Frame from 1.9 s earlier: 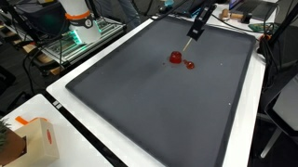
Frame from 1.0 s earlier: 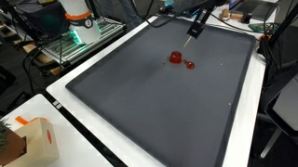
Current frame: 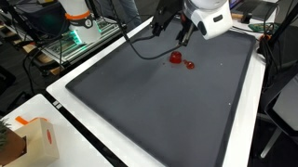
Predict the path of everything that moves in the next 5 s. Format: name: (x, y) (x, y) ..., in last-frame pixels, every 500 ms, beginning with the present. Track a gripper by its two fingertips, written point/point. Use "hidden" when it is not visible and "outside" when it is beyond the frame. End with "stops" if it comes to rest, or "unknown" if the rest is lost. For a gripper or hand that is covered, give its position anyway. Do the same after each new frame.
thin wooden stick: (180, 45) (177, 52) (177, 55) (176, 57) (175, 59) (175, 59) (175, 58) (177, 56) (184, 48) (192, 38) (193, 32)
gripper: (181, 42)/(182, 39) (179, 49)/(180, 47) (179, 56)/(180, 53) (177, 56)/(178, 54) (176, 57)/(177, 54) (175, 56)/(176, 54) (177, 54)/(178, 51) (180, 52)/(182, 49) (187, 45)/(189, 43) (194, 35)/(195, 32) (196, 27)/(197, 25)

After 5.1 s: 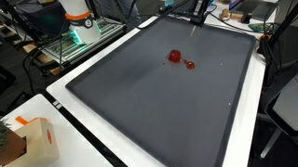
thin wooden stick: (193, 31) (190, 27) (189, 27) (189, 27) (190, 27) (187, 35) (183, 41) (180, 45) (178, 49) (177, 53) (177, 54)
gripper: (195, 26)/(197, 23) (192, 21)/(194, 19) (192, 21)/(193, 18) (192, 21)/(193, 18) (193, 23)/(194, 20) (186, 28)/(186, 25) (183, 30)/(184, 27) (182, 32)/(182, 30) (181, 36)/(181, 34) (180, 40)/(181, 37) (182, 43)/(183, 40)

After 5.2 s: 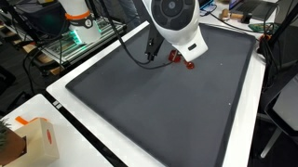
thin wooden stick: (177, 54) (180, 50) (184, 45) (185, 41) (182, 41) (181, 41) (181, 42) (180, 45) (179, 51) (177, 56) (175, 58)
gripper: (183, 44)/(184, 41) (186, 43)/(187, 40) (186, 41)/(187, 39) (186, 39)/(187, 36) (184, 37)/(185, 35) (184, 36)/(185, 34) (184, 36)/(185, 34) (183, 38)/(184, 37) (183, 43)/(184, 43) (182, 48)/(183, 48) (179, 51)/(180, 51)

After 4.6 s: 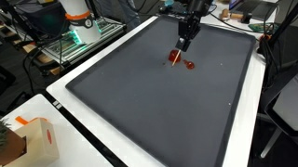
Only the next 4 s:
thin wooden stick: (176, 58) (175, 58) (174, 59) (174, 61) (174, 62) (178, 61) (183, 57) (185, 51) (184, 46)
gripper: (181, 49)/(182, 49) (178, 51)/(180, 52) (179, 53)/(180, 53) (179, 52)/(180, 53) (180, 54)/(181, 54) (183, 53)/(184, 54) (189, 50)/(189, 49) (189, 44)/(190, 43) (188, 40)/(188, 38)

